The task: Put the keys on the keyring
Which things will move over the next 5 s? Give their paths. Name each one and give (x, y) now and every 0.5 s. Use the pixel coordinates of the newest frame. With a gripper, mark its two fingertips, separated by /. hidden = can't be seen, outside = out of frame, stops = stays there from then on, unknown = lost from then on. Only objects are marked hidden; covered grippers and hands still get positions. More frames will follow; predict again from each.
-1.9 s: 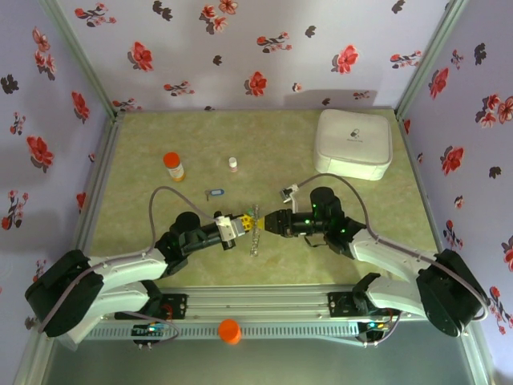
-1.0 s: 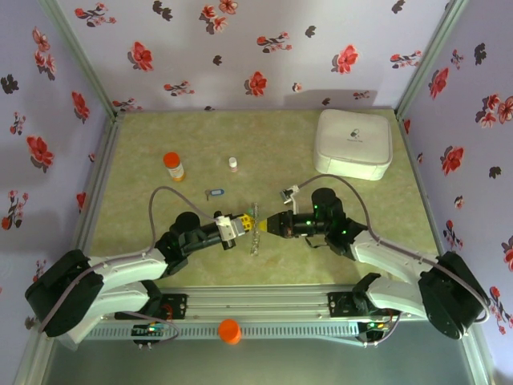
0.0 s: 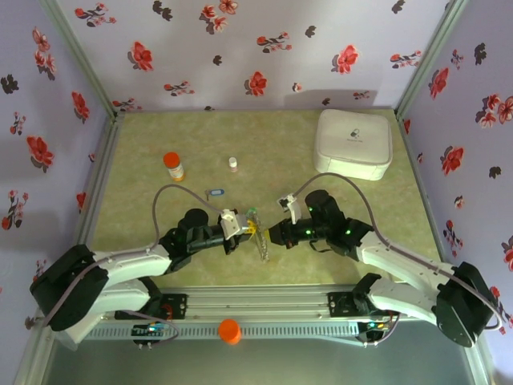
large metal keyring with small loops: (259, 236) (259, 235) (260, 234) (261, 234) (261, 234) (261, 232) (263, 235) (266, 240) (267, 243) (264, 243) (261, 244)
key with green tag: (252, 214) (252, 215) (254, 216) (254, 217) (254, 217) (253, 217) (255, 222) (258, 228) (260, 233) (260, 237) (259, 239)
robot's right gripper: (265, 234)/(267, 233) (265, 235)/(270, 232) (264, 229)/(270, 229) (262, 231)/(266, 232) (263, 230)/(265, 230) (264, 228)/(265, 228) (269, 227)/(269, 227) (273, 230)/(273, 230) (268, 230)/(268, 229) (264, 233)/(264, 233) (268, 227)/(272, 216)

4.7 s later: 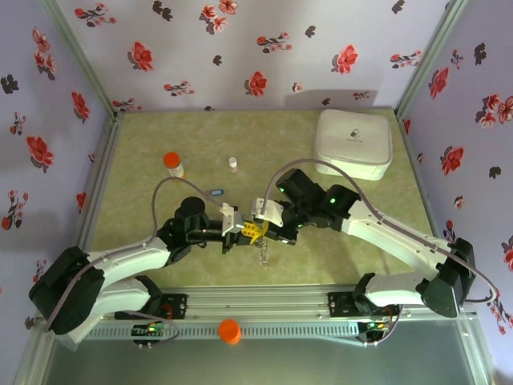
key with green tag: (260, 238) (259, 239) (259, 240) (260, 242) (262, 244) (262, 247) (261, 249) (260, 251) stops
robot's right gripper: (264, 233)/(264, 232) (269, 234)/(271, 223) (263, 234)/(264, 227) (265, 231)/(265, 231) (266, 226)/(266, 226) (265, 227)/(265, 227) (260, 229)/(260, 229) (260, 227)/(262, 217) (261, 229)/(263, 220) (263, 227)/(265, 219) (261, 234)/(262, 228)

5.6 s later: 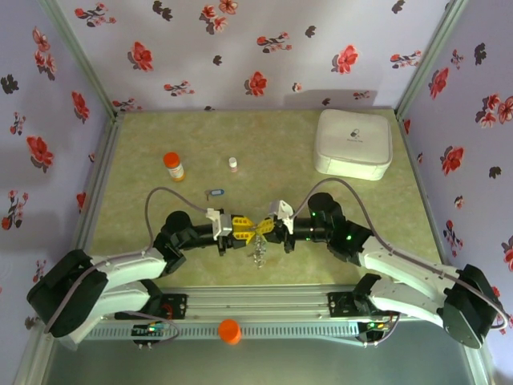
robot's right gripper: (257, 230)/(258, 230) (262, 228)/(262, 228) (260, 231)/(260, 230) (268, 232)/(270, 221) (259, 227)/(260, 220) (258, 226)/(258, 226) (261, 229)/(261, 228) (258, 230)/(257, 228) (264, 233)/(265, 221) (256, 229)/(256, 225) (258, 230)/(258, 230)

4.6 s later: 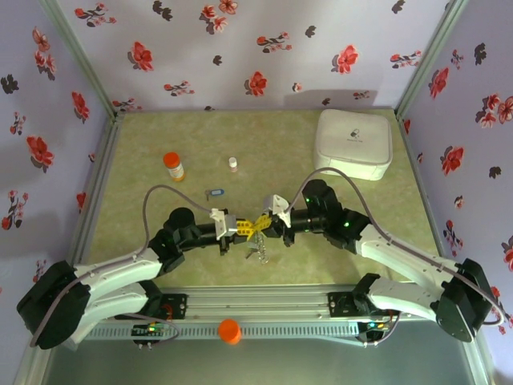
robot's left gripper: (256, 229)/(257, 230) (251, 228)/(253, 235) (252, 233)/(253, 235) (253, 233)/(253, 236) (254, 235)/(254, 235) (254, 234)/(254, 234) (255, 233)/(255, 233) (243, 218)/(247, 229) (191, 201)/(203, 203) (180, 223)/(192, 220) (189, 236)/(197, 234)
robot's right gripper: (256, 227)/(256, 227) (257, 230)/(257, 230) (254, 233)/(254, 233) (254, 233)/(254, 232) (255, 233)/(255, 233) (261, 237)/(262, 227) (257, 233)/(257, 233) (260, 234)/(260, 234) (263, 226)/(264, 226) stops

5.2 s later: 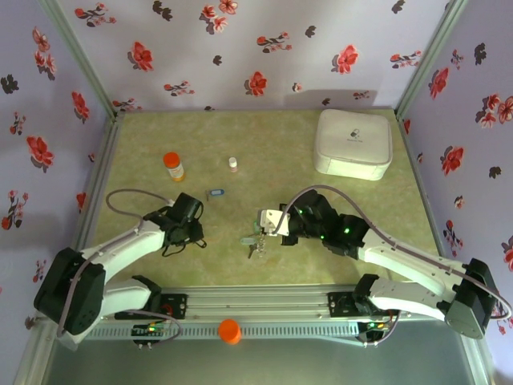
key with black tag: (197, 241) (197, 241) (197, 241) (197, 241) (197, 241) (198, 241) (198, 241) (198, 240) (210, 226) (226, 221) (240, 229)
robot's left gripper: (190, 234)/(197, 232) (192, 233)/(197, 232) (193, 234)/(196, 233) (193, 234)/(196, 233) (193, 234)/(196, 234) (193, 236)/(195, 235) (193, 235)/(195, 235) (194, 234)/(194, 234) (203, 211)/(203, 211) (227, 216)/(227, 217) (240, 225)/(240, 226)

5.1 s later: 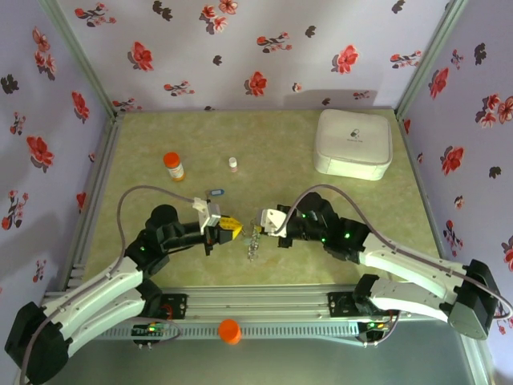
large metal keyring with small loops: (254, 238) (250, 239) (244, 237) (244, 237) (244, 237) (242, 237) (241, 240) (242, 243) (243, 243) stops
robot's right gripper: (257, 225)/(257, 225) (253, 225)/(253, 225) (249, 223)/(250, 223) (249, 222)/(249, 221) (249, 222)/(249, 222) (248, 224)/(248, 223) (249, 228)/(249, 228) (248, 232)/(248, 232) (246, 230)/(246, 230) (253, 222)/(256, 216) (254, 217)/(262, 212)

